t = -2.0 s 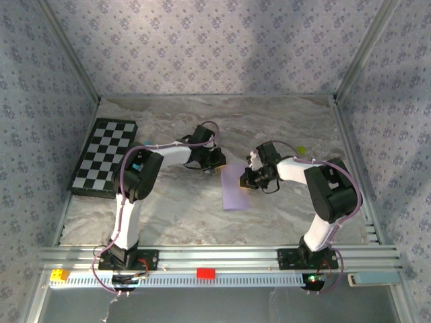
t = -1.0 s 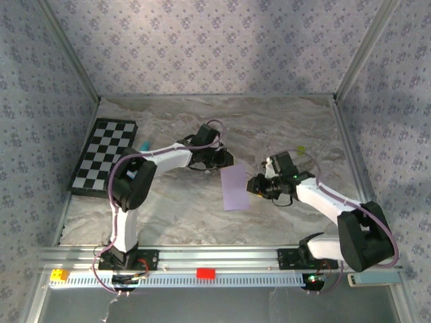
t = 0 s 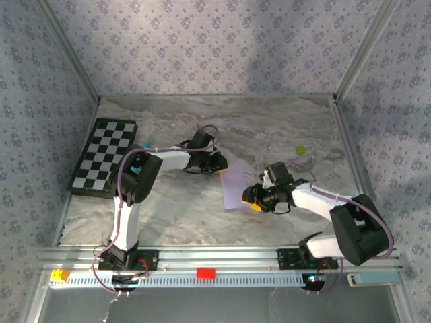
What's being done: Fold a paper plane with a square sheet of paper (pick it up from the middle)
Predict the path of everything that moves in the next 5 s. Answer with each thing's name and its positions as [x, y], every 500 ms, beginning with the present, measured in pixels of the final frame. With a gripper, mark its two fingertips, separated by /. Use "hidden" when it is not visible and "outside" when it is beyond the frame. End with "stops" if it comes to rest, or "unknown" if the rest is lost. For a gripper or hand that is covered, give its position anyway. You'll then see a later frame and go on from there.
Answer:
robot's left gripper: [225, 169]/[227, 168] [225, 169]/[227, 168] [225, 169]/[227, 168] [226, 168]/[228, 167] [226, 168]/[229, 167] [224, 164]/[231, 162] [221, 164]/[229, 164] [230, 186]/[239, 191] [238, 194]/[249, 204] [239, 194]/[247, 204] [241, 197]/[242, 198]
robot's right gripper: [242, 200]/[250, 206] [243, 201]/[251, 206] [241, 198]/[248, 203] [239, 190]/[246, 195] [240, 188]/[244, 192] [242, 190]/[243, 191] [239, 186]/[241, 188] [240, 181]/[240, 182] stops

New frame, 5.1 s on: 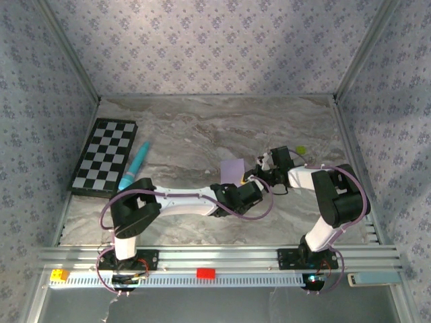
robot's left gripper: [241, 197]/[241, 197] [237, 192]/[237, 192] [233, 192]/[233, 192] [235, 191]/[235, 191] [237, 188]/[237, 188] [239, 187]/[239, 187] [236, 186]/[236, 186] [228, 186]/[228, 186] stops
robot's right gripper: [241, 182]/[242, 183] [251, 174]/[258, 180] [249, 190]/[250, 191] [240, 201]/[240, 201] [249, 197]/[249, 197] [245, 192]/[246, 192] stops

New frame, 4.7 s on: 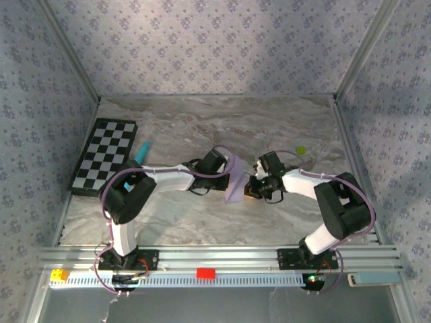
robot's right gripper: [245, 194]/[245, 194] [245, 194]/[245, 194] [245, 194]/[245, 194] [240, 187]/[240, 187] [231, 184]/[231, 184] [230, 186]/[230, 186] [233, 188]/[233, 188] [236, 184]/[236, 184] [238, 177]/[238, 177] [241, 179]/[241, 179] [241, 175]/[241, 175]

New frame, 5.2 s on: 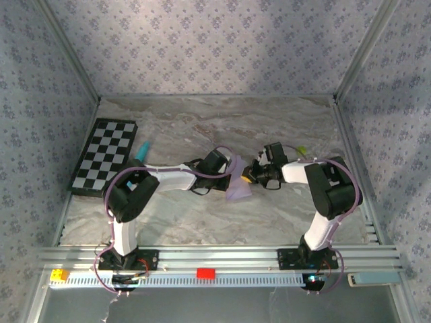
robot's left gripper: [226, 183]/[226, 183] [226, 183]/[226, 183] [226, 183]/[226, 183] [226, 183]/[226, 184] [225, 176]/[229, 176] [239, 188]/[239, 188] [238, 192]/[238, 192] [235, 196]/[235, 196] [233, 198]/[233, 198] [229, 200]/[229, 200] [229, 198]/[229, 198]
robot's right gripper: [242, 176]/[243, 176] [248, 172]/[248, 173] [236, 174]/[237, 174] [237, 182]/[237, 182] stops

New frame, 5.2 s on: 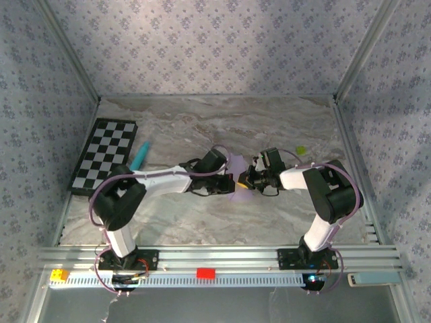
robot's left gripper: [234, 190]/[234, 190] [232, 194]/[232, 194] [231, 195]/[231, 195] [231, 195]/[231, 195] [231, 195]/[231, 195] [231, 194]/[231, 194] [239, 191]/[239, 191] [235, 196]/[236, 196] [231, 201]/[232, 200] [231, 200]/[233, 199] [228, 203]/[229, 203]

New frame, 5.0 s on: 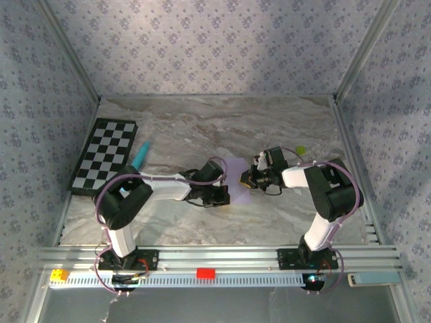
robot's left gripper: [228, 203]/[229, 203] [230, 197]/[230, 197] [230, 192]/[230, 192] stops
robot's right gripper: [240, 181]/[240, 181] [240, 181]/[240, 181] [241, 182]/[241, 182] [247, 179]/[251, 182] [245, 194]/[251, 198] [243, 196]/[250, 200] [239, 185]/[247, 191] [240, 181]/[247, 187] [242, 181]/[246, 184] [243, 180]/[245, 183] [243, 180]/[244, 181]

